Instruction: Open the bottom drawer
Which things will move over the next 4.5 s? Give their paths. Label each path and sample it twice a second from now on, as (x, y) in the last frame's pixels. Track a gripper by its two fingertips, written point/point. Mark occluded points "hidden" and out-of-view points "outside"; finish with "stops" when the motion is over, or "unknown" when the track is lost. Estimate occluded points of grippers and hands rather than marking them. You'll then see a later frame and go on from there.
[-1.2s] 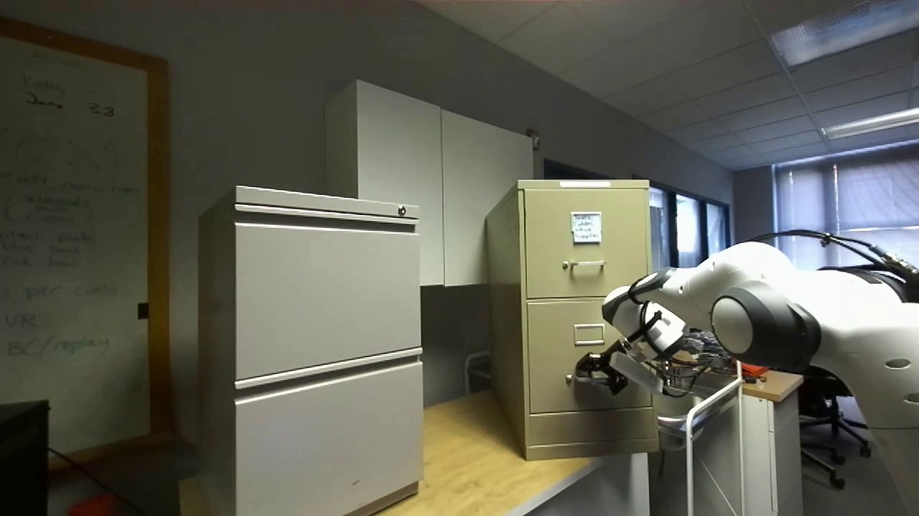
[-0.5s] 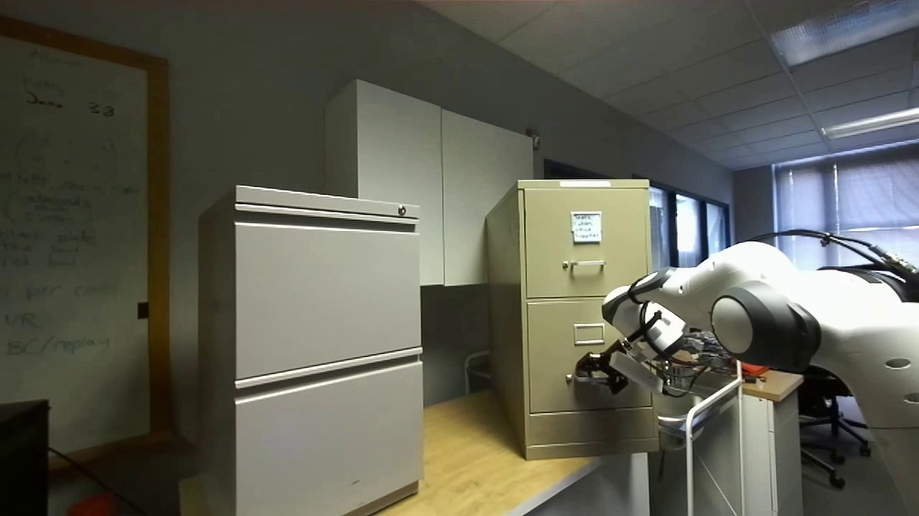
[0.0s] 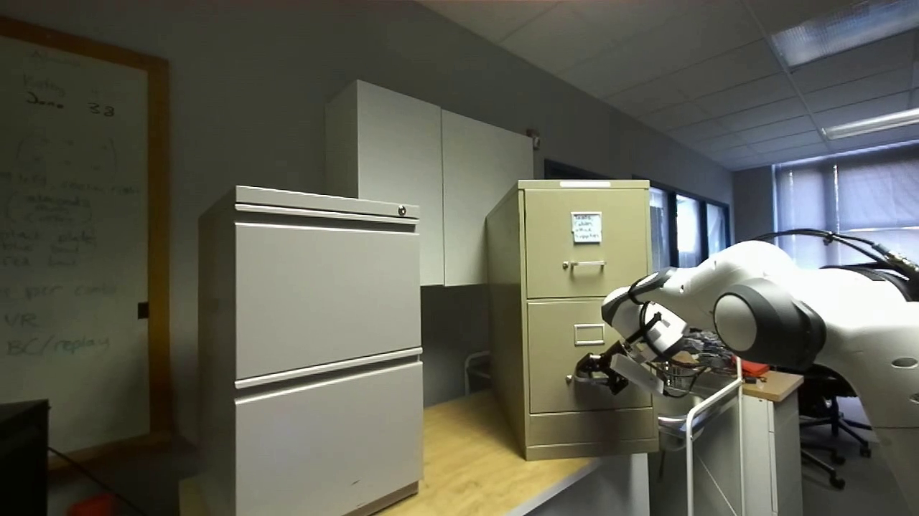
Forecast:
olive metal file drawer: (589, 357) (589, 357) (589, 357) (589, 357) (590, 357) (597, 362) (603, 368) (615, 376) (626, 384) (632, 388)
gripper: (588, 386)/(588, 386) (588, 386)/(588, 386) (593, 387)/(587, 384) (589, 386)/(588, 385) (589, 385)/(589, 385) (594, 391)/(593, 390) (602, 401)/(602, 401) (617, 413)/(616, 413) (630, 425)/(630, 424) (641, 434)/(641, 433)

